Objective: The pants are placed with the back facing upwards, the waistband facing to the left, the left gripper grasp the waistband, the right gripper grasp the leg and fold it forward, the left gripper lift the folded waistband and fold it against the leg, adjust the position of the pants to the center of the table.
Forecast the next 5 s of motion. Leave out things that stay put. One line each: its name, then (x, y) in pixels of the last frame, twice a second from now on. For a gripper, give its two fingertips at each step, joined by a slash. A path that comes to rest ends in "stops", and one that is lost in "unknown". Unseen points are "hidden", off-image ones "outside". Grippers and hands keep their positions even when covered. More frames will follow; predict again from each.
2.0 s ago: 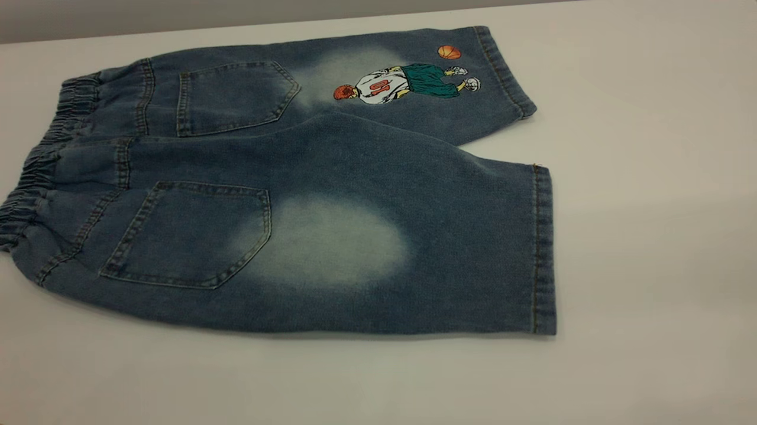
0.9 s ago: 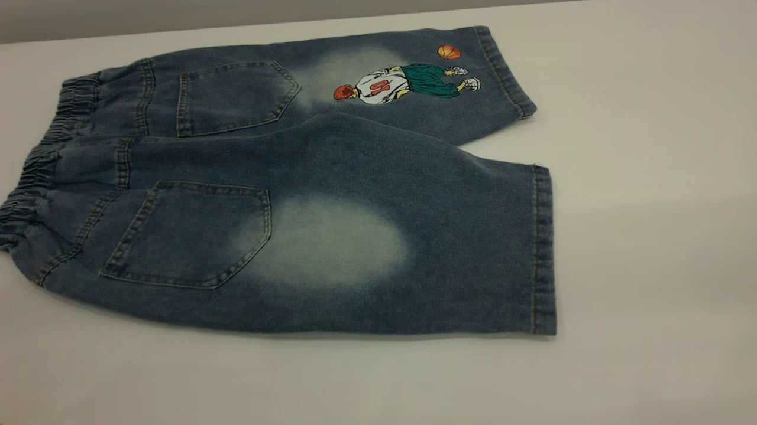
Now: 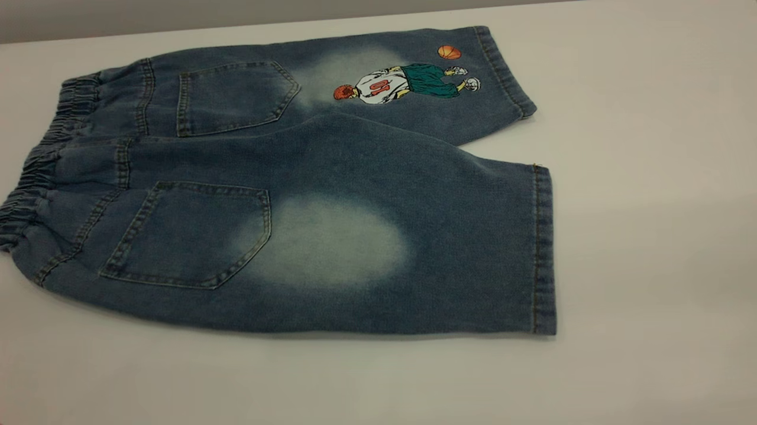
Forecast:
right gripper: outside outside outside outside (609, 272)/(699, 259) (592, 304)/(675, 290) (551, 306)/(626, 296) (525, 319)/(595, 311) (521, 315)/(590, 305) (520, 322)/(586, 315) (486, 343)/(547, 332)

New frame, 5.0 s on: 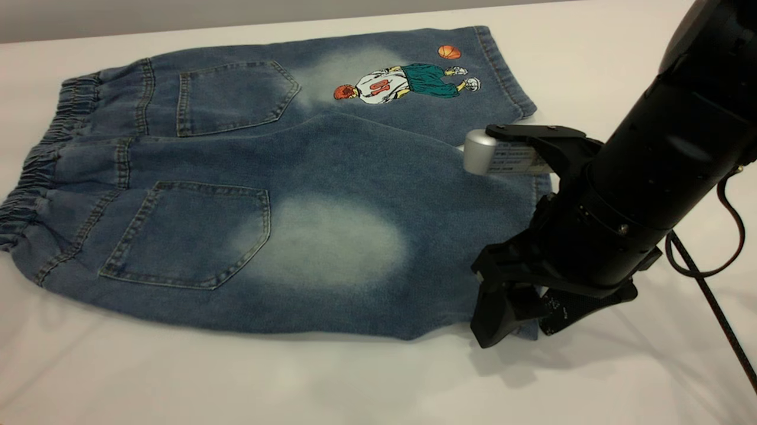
left gripper: outside outside outside outside (17, 202)/(0, 212) (25, 220)/(0, 230) (25, 231)/(0, 241) (35, 227)/(0, 238) (47, 240)/(5, 246) (37, 242)/(19, 243) (26, 236)/(17, 235)
right gripper: (484, 345)/(548, 333) (509, 326)/(540, 319) (523, 292)/(534, 289) (520, 263)/(531, 259) (520, 264)/(531, 260) (520, 264)/(531, 260) (520, 264)/(531, 260) (520, 264)/(531, 260) (520, 264)/(531, 260) (520, 264)/(531, 260) (516, 283)/(539, 274)

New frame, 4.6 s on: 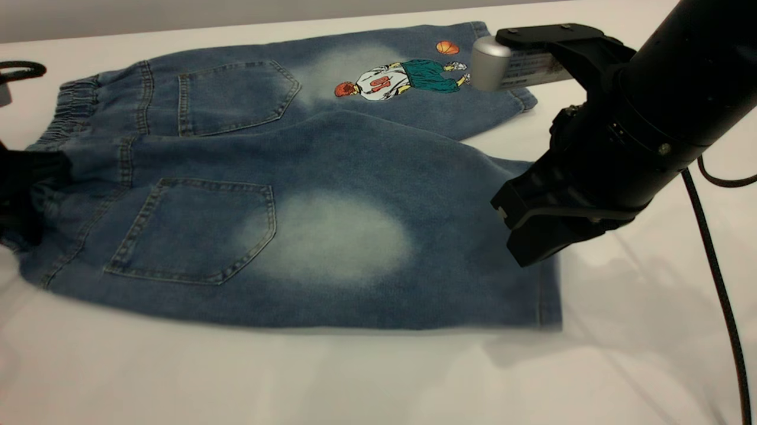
blue denim shorts: (283, 185) (277, 188) (271, 190) (265, 192) (265, 192) (264, 192) (259, 190) (253, 171) (263, 129) (271, 100) (273, 81)
left gripper: (34, 242)/(22, 241) (24, 234)/(15, 233) (13, 226)/(8, 226) (3, 219)/(0, 219) (2, 218)/(0, 218) (2, 219)/(0, 219) (2, 219)/(0, 219) (21, 174)/(13, 175) (34, 96)/(23, 96) (41, 52)/(30, 52) (48, 28)/(37, 28)
right gripper: (520, 264)/(531, 260) (515, 287)/(541, 277) (510, 310)/(551, 295) (505, 333)/(560, 312) (510, 337)/(545, 323) (514, 331)/(530, 323) (511, 291)/(523, 286) (468, 208)/(479, 203) (477, 109)/(488, 104) (487, 57)/(497, 53) (477, 27)/(487, 24)

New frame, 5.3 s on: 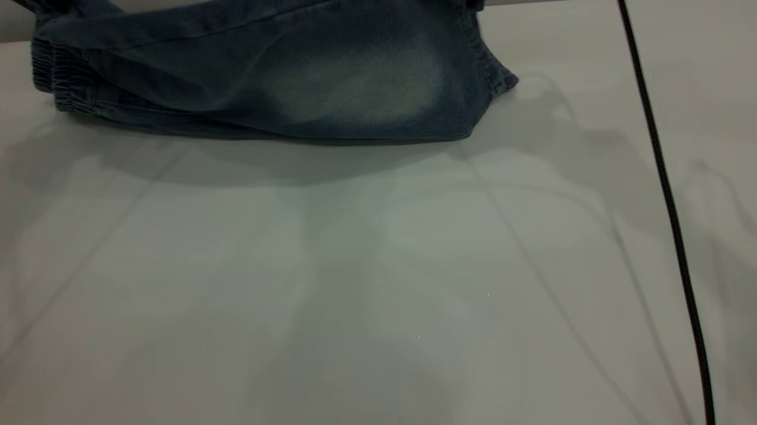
left gripper: (52, 14)/(41, 14) (70, 18)/(59, 18) (88, 22)/(76, 22) outside outside (35, 16)/(0, 16) (63, 66)/(2, 61) (95, 85)/(40, 83) (95, 89)/(59, 84) (77, 53)/(58, 50) outside
right gripper: (472, 11)/(481, 7) (493, 18)/(503, 15) (515, 26)/(524, 22) (490, 28)/(522, 25) (466, 29)/(520, 28) (432, 27)/(486, 26) (429, 24)/(484, 24) (432, 25)/(485, 25) (405, 16)/(460, 12) (382, 25)/(437, 18) (377, 67)/(431, 51)

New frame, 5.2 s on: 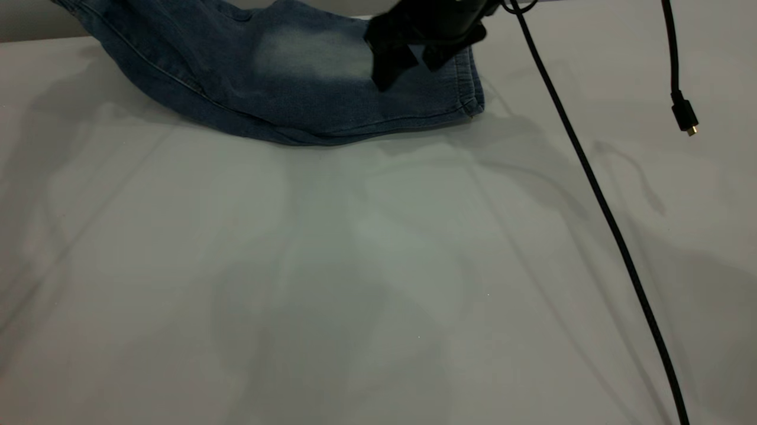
blue denim shorts: (283, 68) (299, 69) (319, 70) (346, 74) (366, 79) (387, 81) (403, 81) (405, 81) stops
right gripper: (381, 90)/(433, 70) (404, 104)/(454, 79) (416, 122)/(461, 99) (416, 76)/(464, 50) outside outside outside outside outside outside outside

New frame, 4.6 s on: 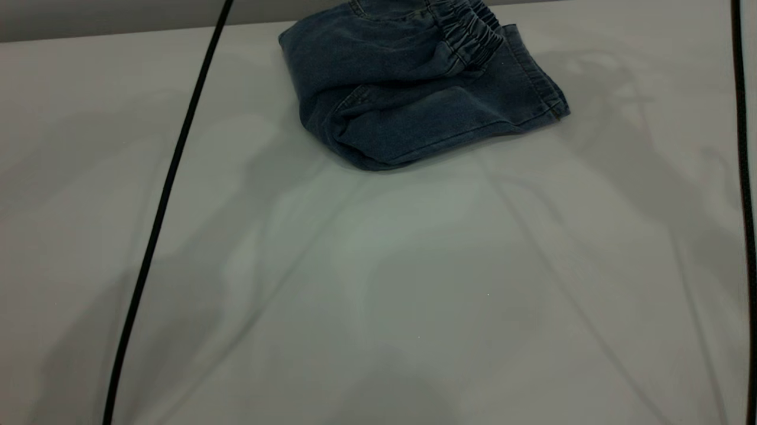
blue denim shorts: (410, 83) (410, 83) (408, 86) (400, 98) (392, 111) (394, 111) (398, 114) stops
left gripper: outside outside (403, 60)/(369, 50) (389, 57)/(354, 43) (376, 53)/(338, 37) (410, 70)/(371, 63) (419, 107)/(385, 96) (412, 121)/(382, 106) (408, 117)/(380, 103) outside outside

